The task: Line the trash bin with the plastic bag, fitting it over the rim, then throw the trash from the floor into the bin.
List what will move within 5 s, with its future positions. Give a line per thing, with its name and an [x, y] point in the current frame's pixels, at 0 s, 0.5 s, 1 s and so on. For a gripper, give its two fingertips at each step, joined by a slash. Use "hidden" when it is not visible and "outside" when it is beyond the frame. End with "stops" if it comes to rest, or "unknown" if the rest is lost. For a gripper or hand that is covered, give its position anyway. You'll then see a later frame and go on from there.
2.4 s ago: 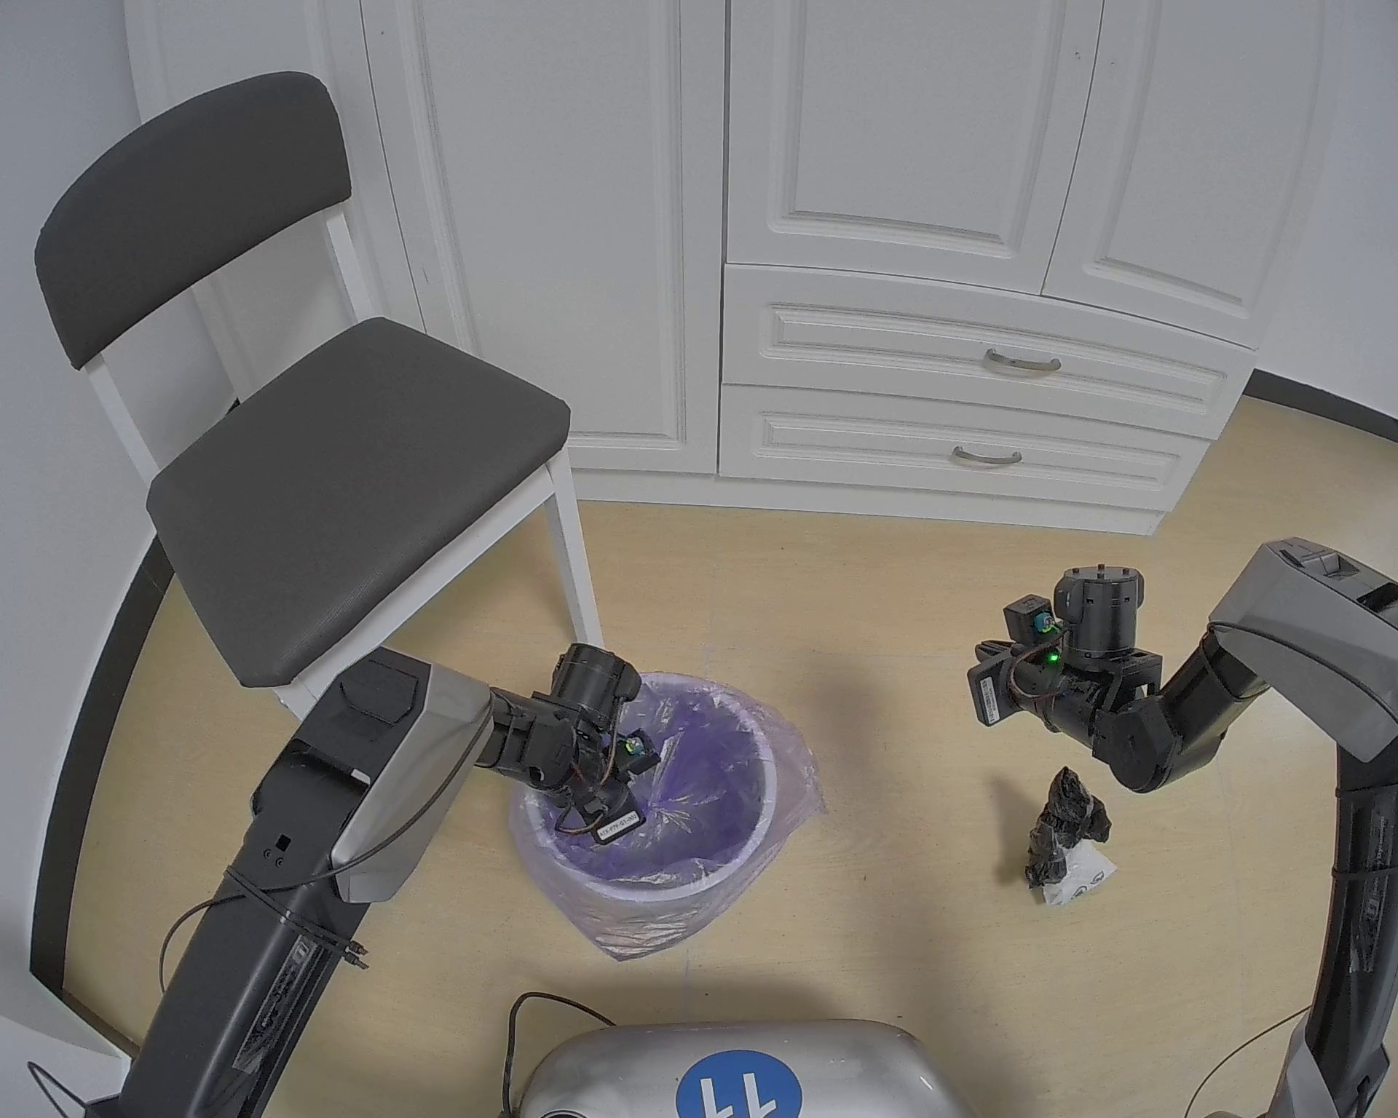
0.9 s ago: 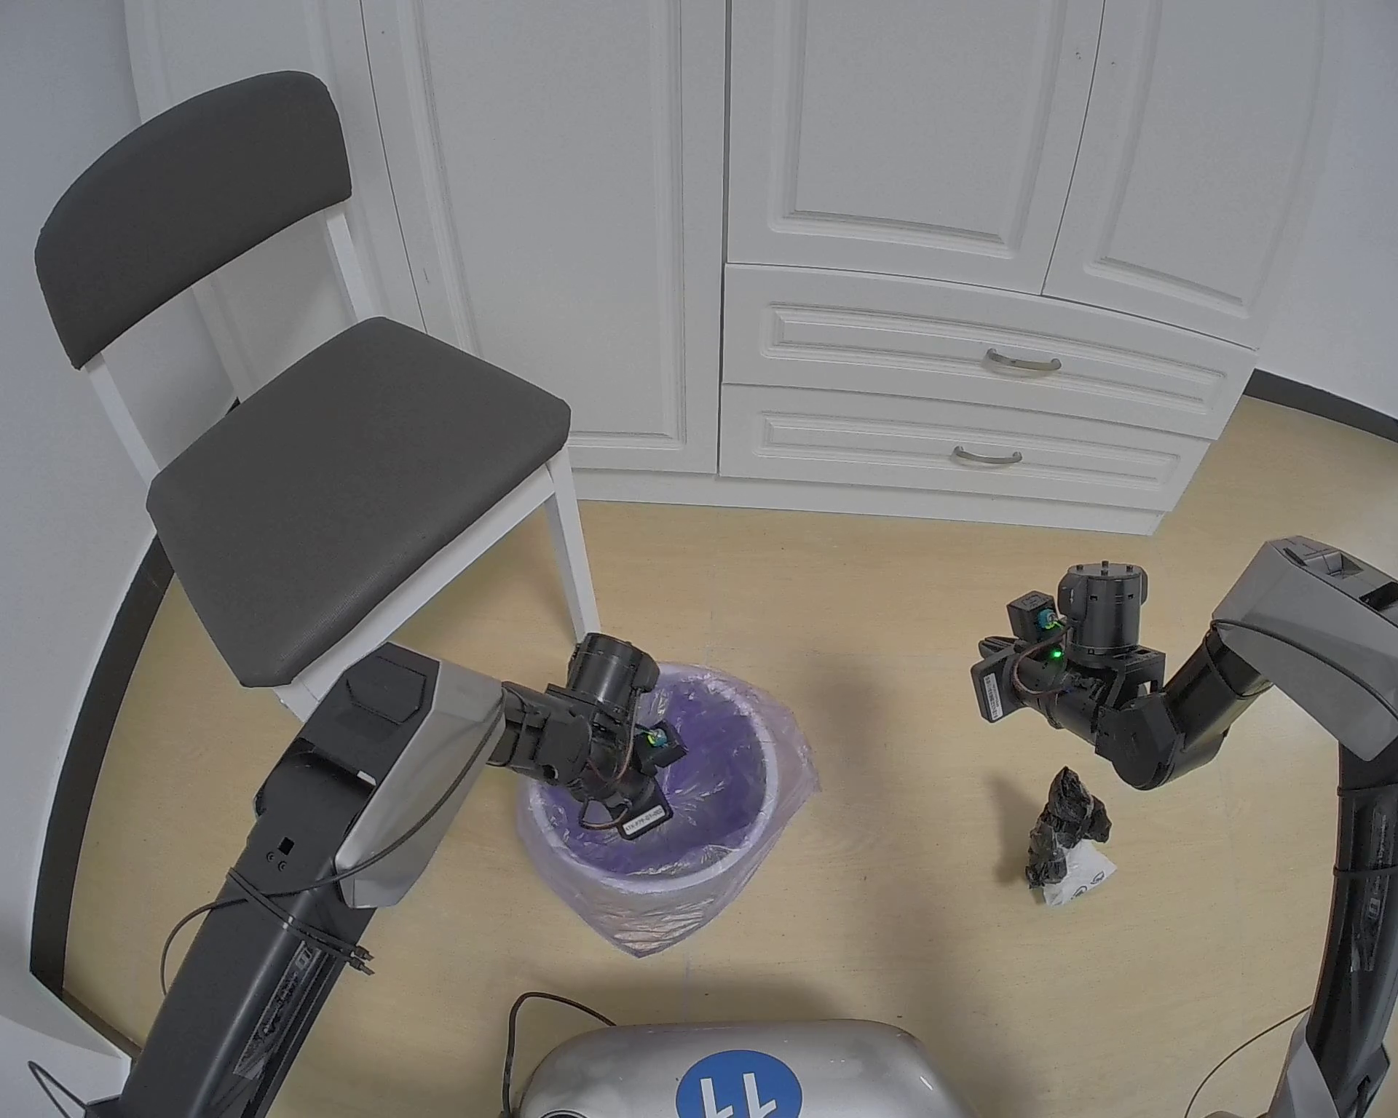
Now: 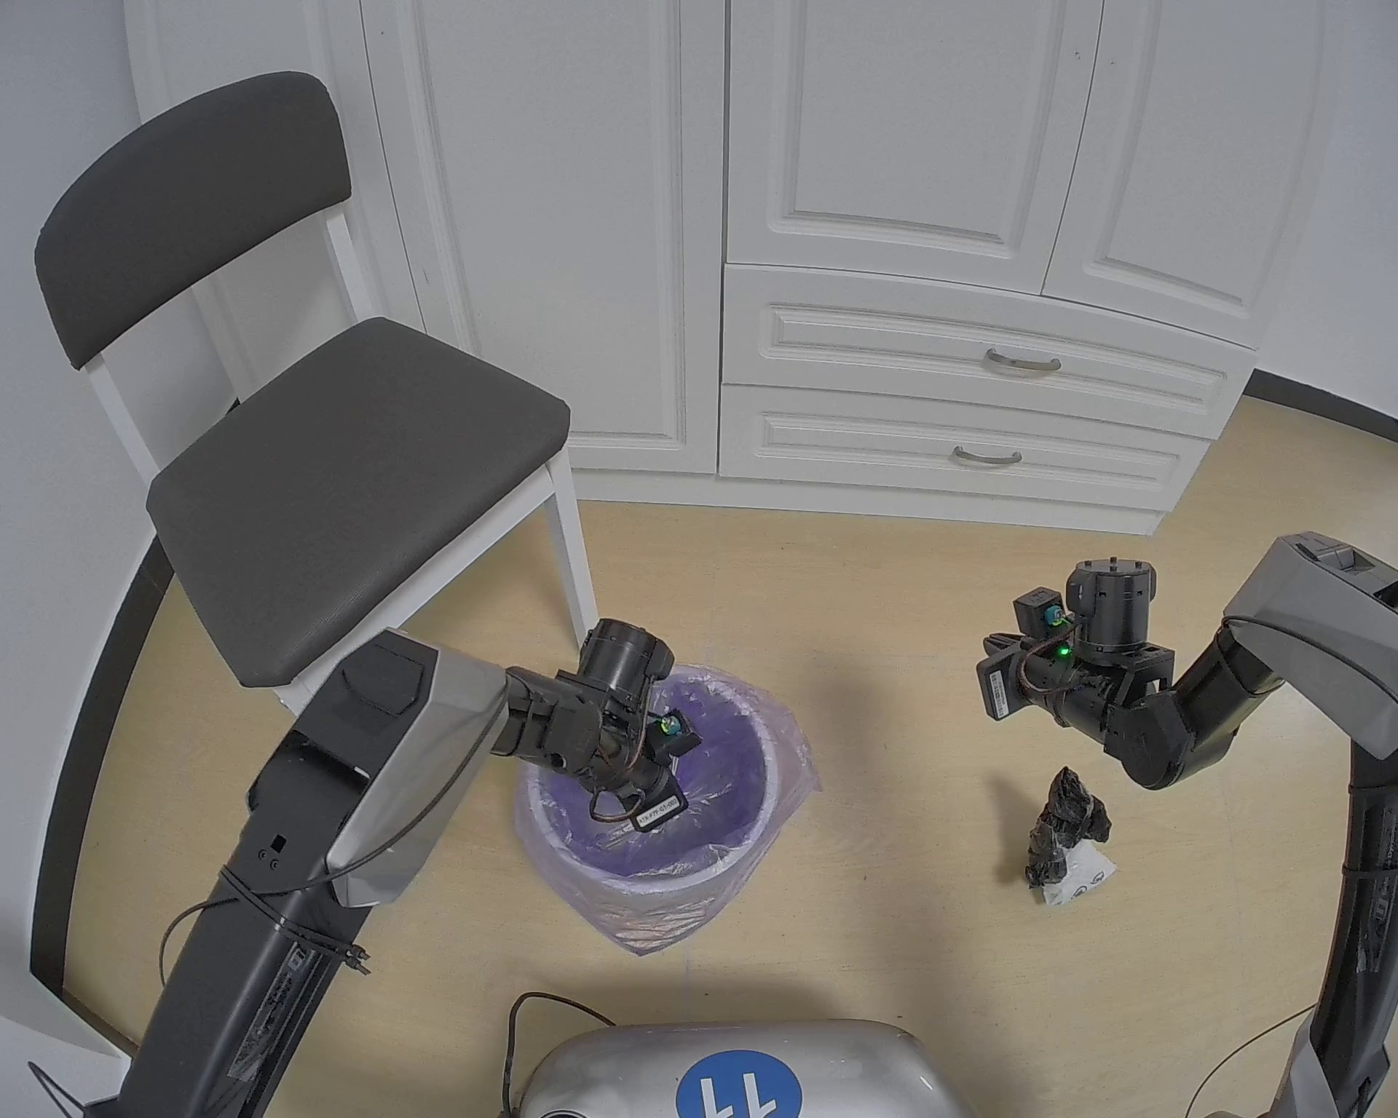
robot's left gripper: [667, 781]/[670, 785] [628, 773]/[631, 778] [564, 738]/[569, 742] [407, 758]/[443, 780] [269, 707]/[364, 744] [238, 751]/[327, 763] [205, 762]/[287, 759] [165, 672]/[238, 674] [165, 658]/[233, 670] [172, 662]/[239, 673] [176, 664]/[249, 678]
robot's right gripper: [990, 644]/[994, 642] [1007, 636]/[1011, 634] [1011, 646]/[1016, 644] [971, 703]/[976, 702] [1086, 782]/[1091, 780] [1170, 763]/[1175, 762] [1190, 705]/[1195, 704] [1195, 710]/[1200, 709] [1187, 726]/[1191, 725] [1153, 761]/[1158, 760] [1088, 759]/[1092, 759]

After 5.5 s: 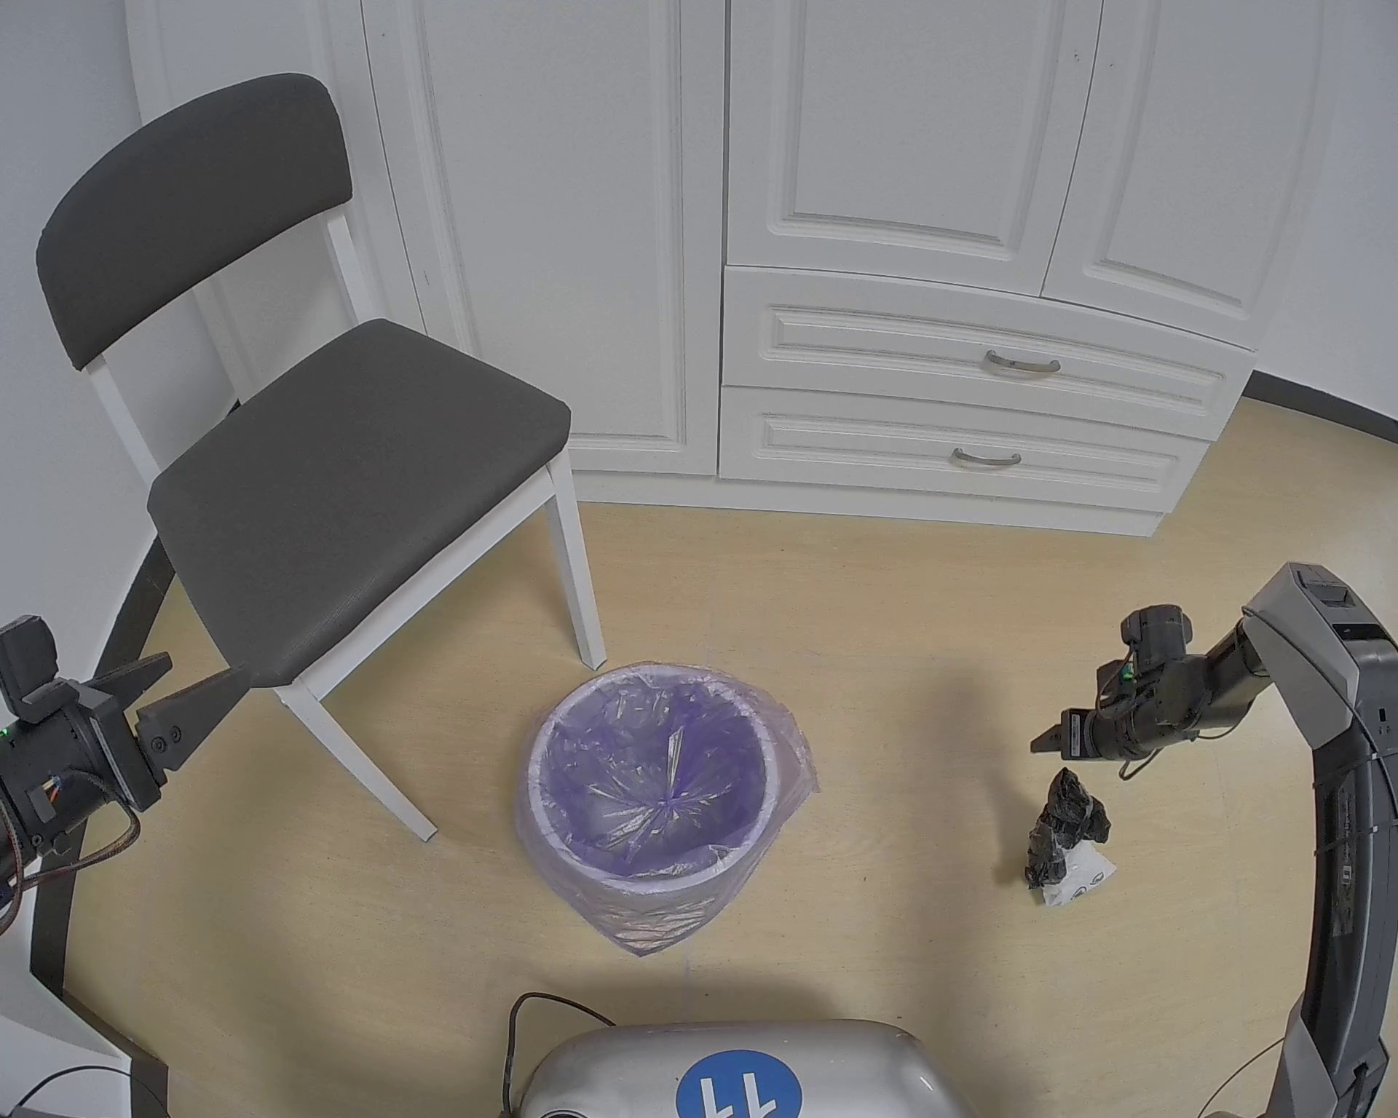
crumpled black wrapper with white label: [1068, 838] [1068, 838] [1064, 842] [1059, 847] [1087, 830] [1114, 812] [1099, 708] [1085, 603] [1070, 498] [812, 501] [720, 584]
robot's left gripper: [165, 660]/[241, 670] [170, 671]/[248, 677] [183, 689]/[262, 694] [184, 693]/[264, 697] [165, 670]/[244, 679] [139, 654]/[225, 681] [122, 654]/[216, 690] [108, 635]/[202, 673] [95, 612]/[189, 649] [74, 585]/[167, 621] [66, 572]/[159, 606]
robot's right gripper: [1038, 749]/[1087, 750] [1038, 760]/[1102, 760] [1040, 814]/[1103, 807] [1065, 816]/[1069, 816] [1081, 794]/[1085, 795] [1125, 785]/[1128, 783] [1206, 700]/[1210, 695] [1228, 587]/[1233, 582] [1120, 490]/[1127, 485] [865, 490]/[874, 488] [684, 614]/[693, 612]

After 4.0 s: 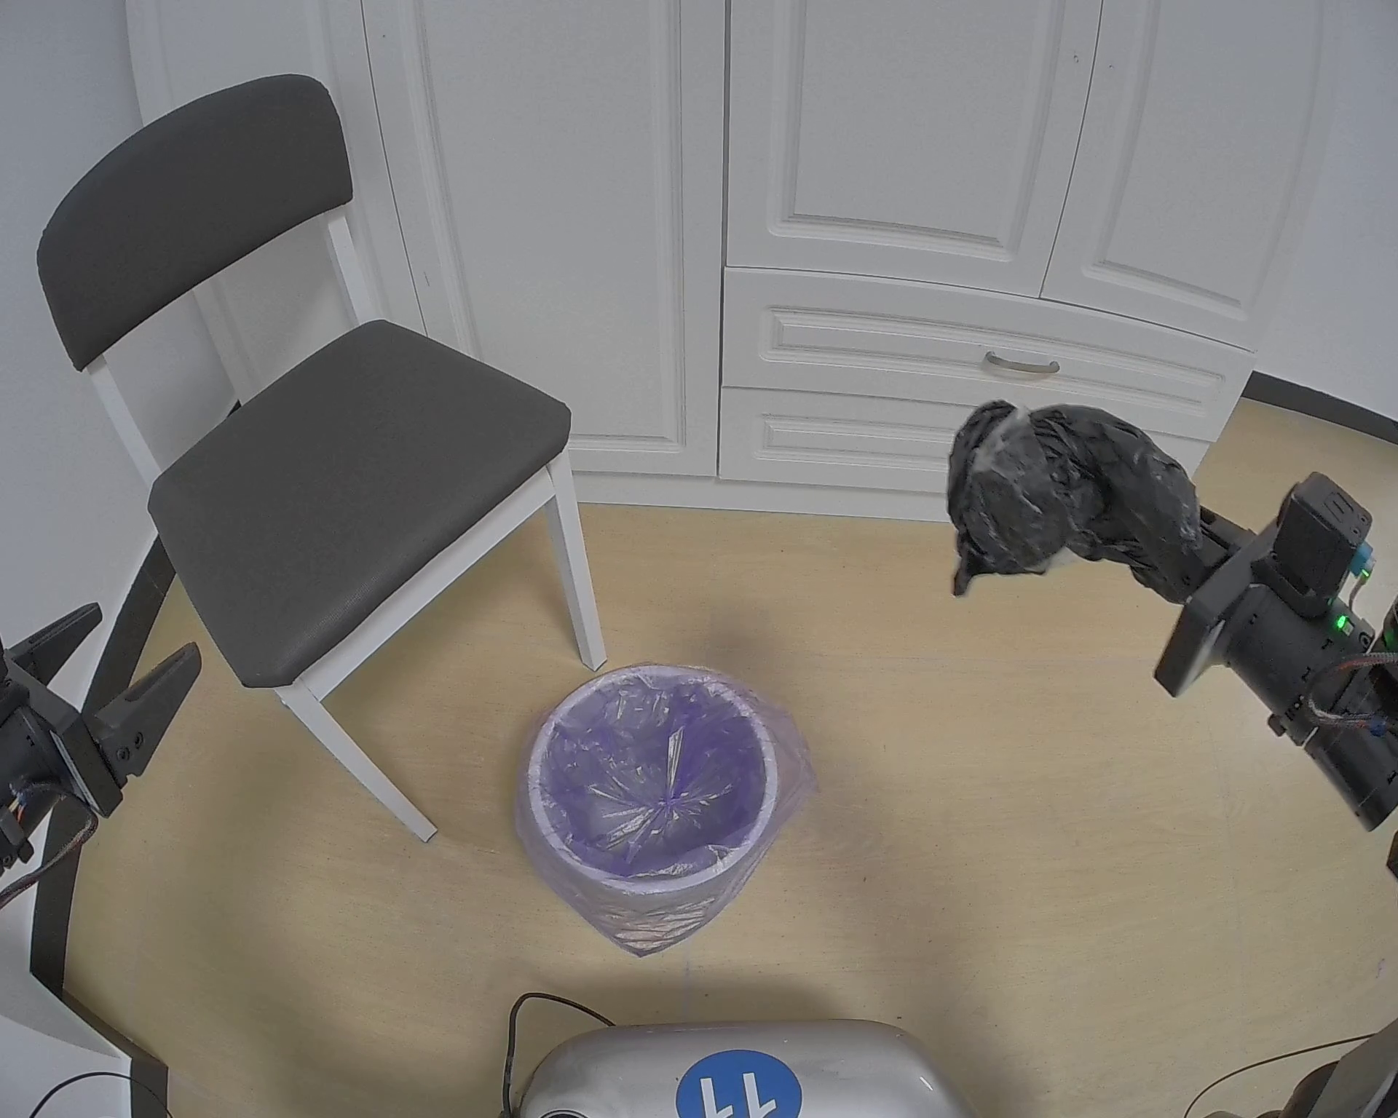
crumpled black wrapper with white label: [1070, 498] [812, 501] [720, 584] [669, 687] [635, 761] [654, 737] [646, 769] [659, 773] [650, 789] [652, 803] [652, 811]
robot's left gripper: [95, 612]/[189, 649] [74, 585]/[167, 621] [66, 572]/[159, 606] [66, 575]/[159, 606] [71, 580]/[164, 611] [72, 581]/[165, 612] [68, 577]/[161, 611] [72, 580]/[165, 614] [95, 587]/[189, 627] [99, 591]/[193, 630] [106, 596]/[201, 634]
robot's right gripper: [1120, 490]/[1127, 485] [865, 490]/[874, 488] [684, 614]/[693, 612] [654, 729]/[662, 727] [663, 748]/[670, 748] [682, 728]/[687, 730] [674, 764]/[680, 765] [681, 755]/[687, 757] [666, 773]/[671, 774] [656, 776]/[682, 782] [616, 763]/[709, 784]

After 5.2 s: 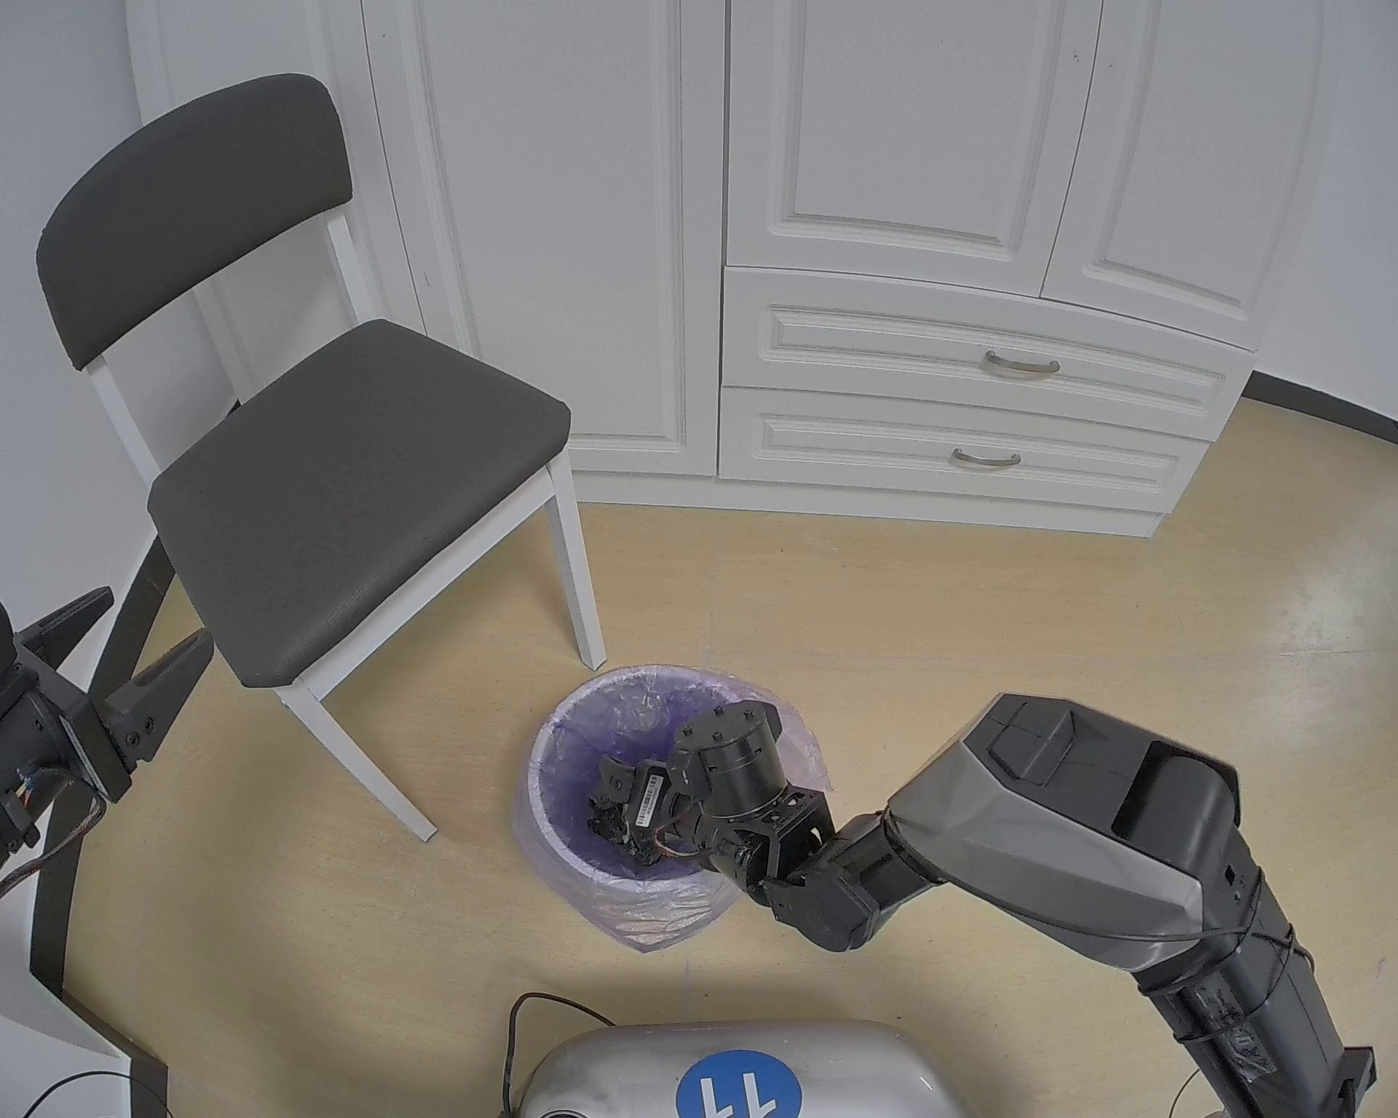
robot's left gripper: [107, 597]/[202, 635] [114, 611]/[209, 651] [168, 649]/[268, 703] [180, 646]/[287, 688] [150, 543]/[259, 572] [26, 406]/[116, 393] outside outside outside outside outside
robot's right gripper: [610, 761]/[707, 778] [670, 819]/[778, 769] [867, 654]/[973, 595] [977, 582]/[1075, 547] [1102, 529]/[1198, 507] [1263, 406]/[1349, 424] outside outside stops

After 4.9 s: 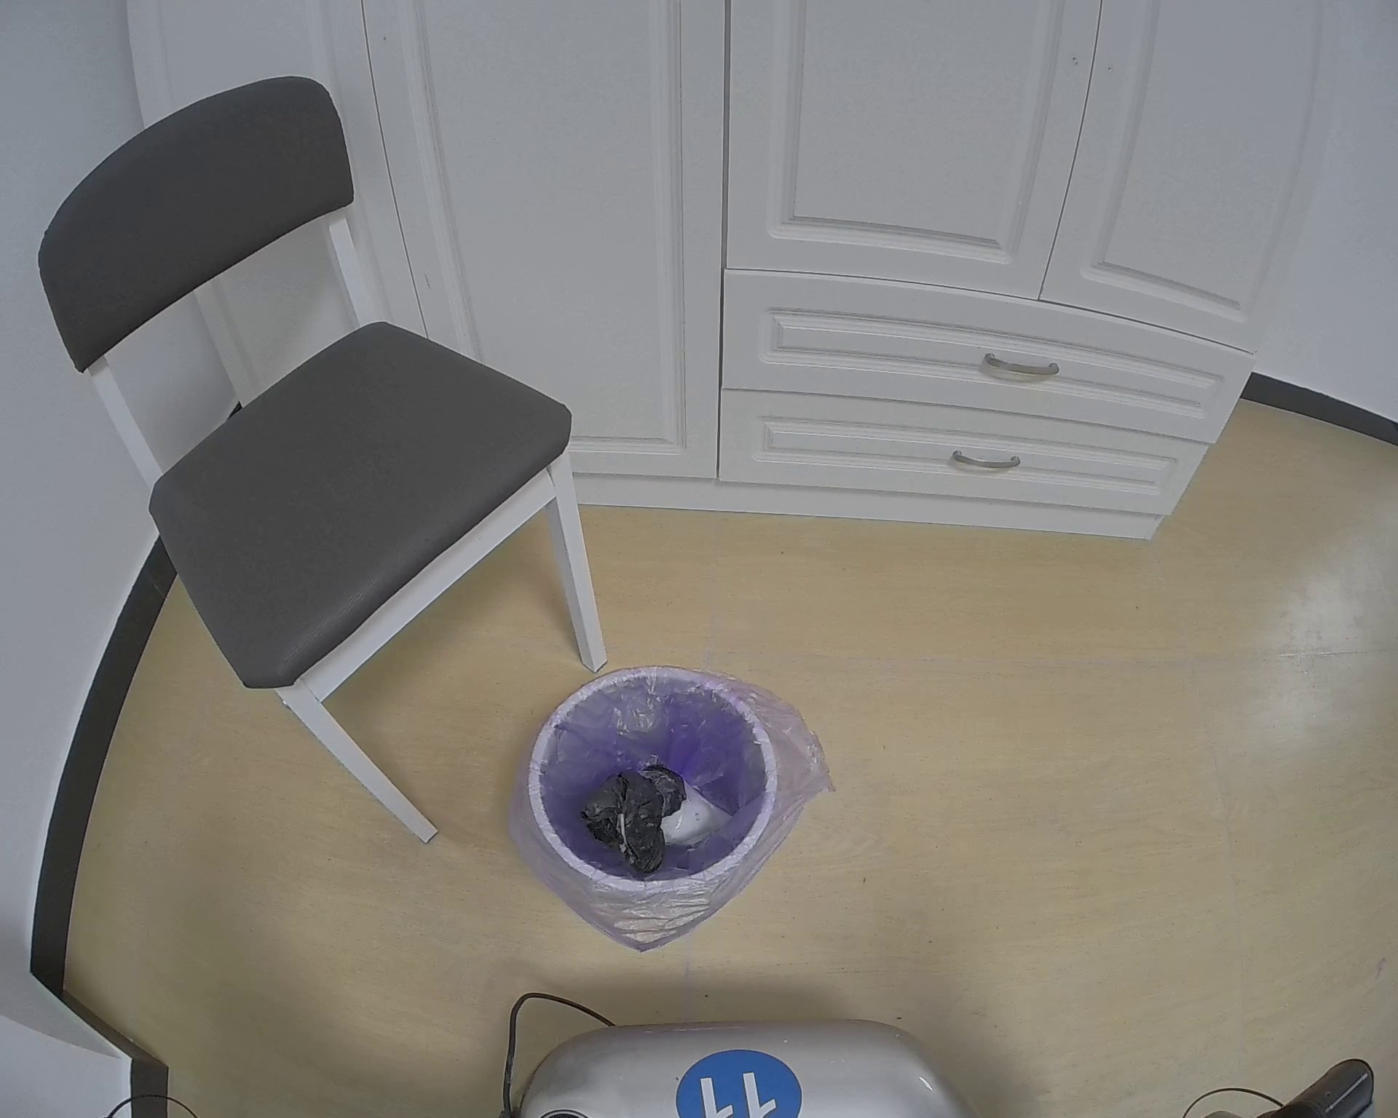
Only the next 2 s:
robot's left gripper: outside [9, 895]/[98, 935] [61, 936]/[161, 987] stops
robot's right gripper: outside outside outside [1345, 908]/outside [1311, 941]/[1387, 884]

